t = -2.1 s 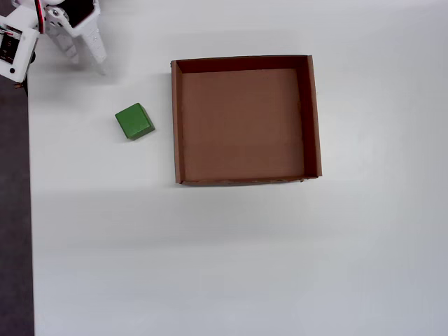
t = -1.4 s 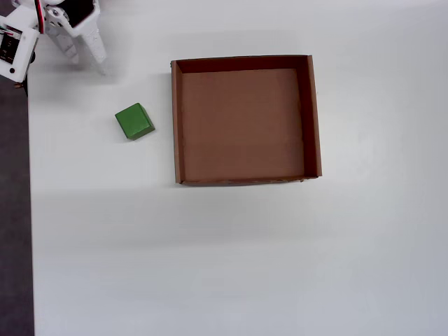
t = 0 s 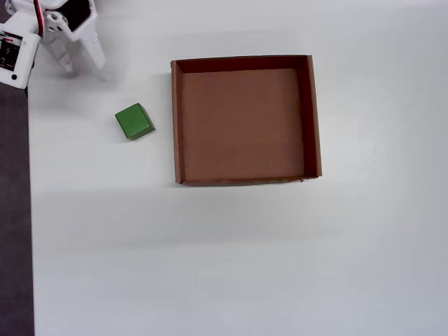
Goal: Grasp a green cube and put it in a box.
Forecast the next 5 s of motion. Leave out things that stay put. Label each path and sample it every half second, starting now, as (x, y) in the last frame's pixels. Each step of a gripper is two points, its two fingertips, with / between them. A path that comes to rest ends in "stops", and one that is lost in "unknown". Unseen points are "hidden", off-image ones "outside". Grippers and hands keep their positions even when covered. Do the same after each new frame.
gripper: (66, 71)/(77, 81) (62, 80)/(82, 89) (77, 106)/(98, 114) (97, 112)/(119, 116) (99, 110)/(122, 113) (102, 127)/(124, 131) (106, 138)/(128, 140) (113, 138)/(135, 140) (114, 137)/(130, 139) (115, 137)/(129, 138) (115, 137)/(123, 138)

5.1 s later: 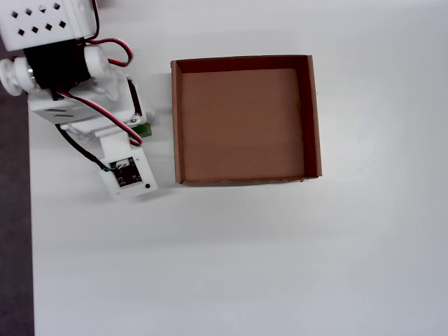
green cube: (134, 123) (160, 115) (186, 108) (202, 103) hidden hidden (227, 92) stops
gripper: (115, 137)/(123, 138) (110, 125)/(118, 126) (146, 124)/(155, 123) (197, 123)/(205, 122) (216, 112)/(224, 111) (213, 110)/(221, 108) (202, 111)/(216, 109) (92, 79)/(106, 85) (77, 64)/(86, 71) (79, 59)/(87, 67) (80, 55)/(89, 64)

